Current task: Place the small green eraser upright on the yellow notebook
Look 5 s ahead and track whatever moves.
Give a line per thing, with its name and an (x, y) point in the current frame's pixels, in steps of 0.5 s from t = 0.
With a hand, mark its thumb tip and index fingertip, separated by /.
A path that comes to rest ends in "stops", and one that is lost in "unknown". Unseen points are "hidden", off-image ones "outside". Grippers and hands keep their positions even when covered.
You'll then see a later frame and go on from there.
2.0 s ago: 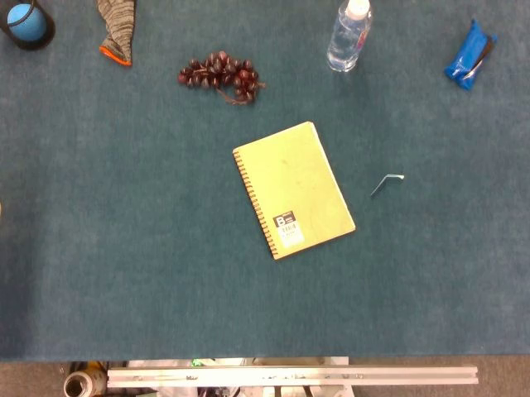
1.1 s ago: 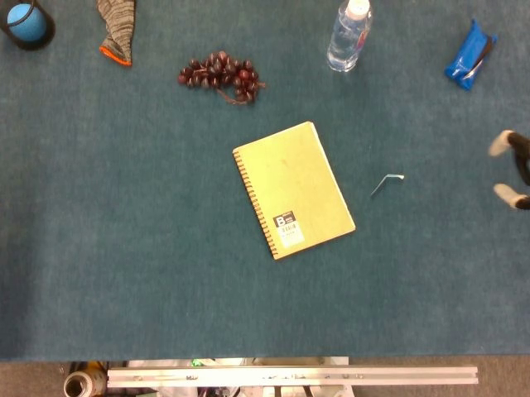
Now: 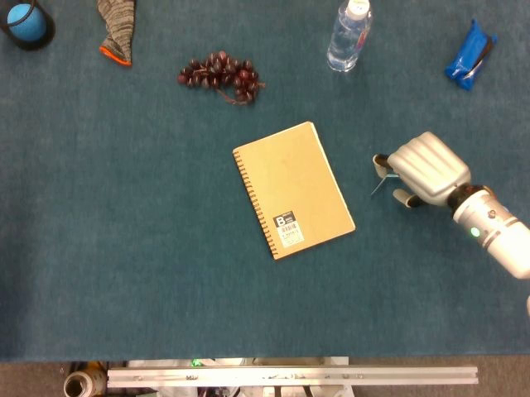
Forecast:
small pale green strip (eraser): (386, 180) (386, 180) (386, 180) (382, 182) (378, 179) (348, 182) (314, 187) (297, 182) (294, 183) (291, 186) (291, 186)
five-fingered robot hand: (395, 193)/(383, 175) (385, 192)/(375, 179) (380, 193)/(369, 180) (376, 187)/(373, 184) (373, 184)/(370, 180) (343, 184)/(341, 180) (307, 187)/(307, 182) (291, 184)/(291, 178) (290, 186)/(287, 180) (293, 184)/(282, 161) (297, 173)/(287, 143)

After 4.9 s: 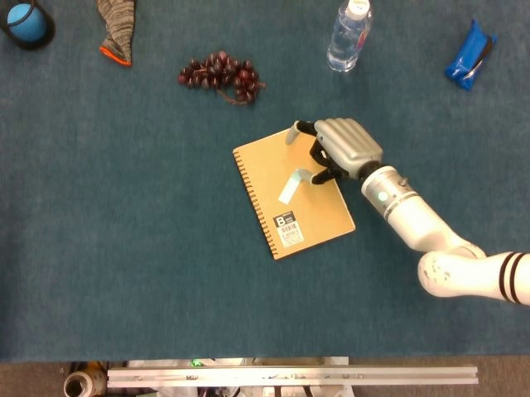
small pale green strip (eraser): (291, 186) (291, 186) (294, 179) stops
five-fingered robot hand: (297, 172)/(288, 142) (296, 176)/(284, 144) (299, 173)/(283, 140) (299, 169)/(283, 134) (307, 144)/(290, 135) (324, 152)/(314, 163) (319, 156)/(310, 170) (309, 156)/(301, 170) (305, 154)/(298, 168) stops

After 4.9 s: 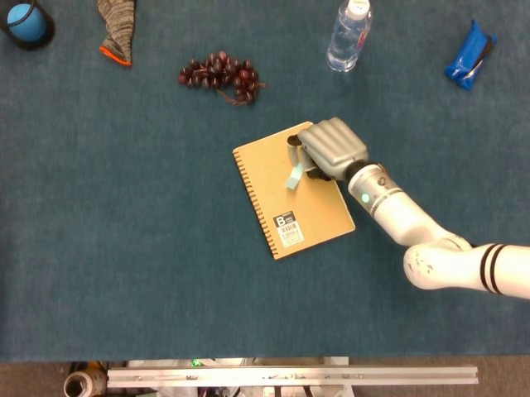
five-fingered robot hand: (302, 152)/(295, 165) (307, 156)/(300, 170) (306, 158)/(298, 172) (305, 156)/(298, 169) (304, 153)/(297, 166) (302, 152)/(296, 165) (301, 153)/(295, 166) (310, 154)/(302, 167) (372, 130)/(364, 134) (422, 111)/(414, 108) outside

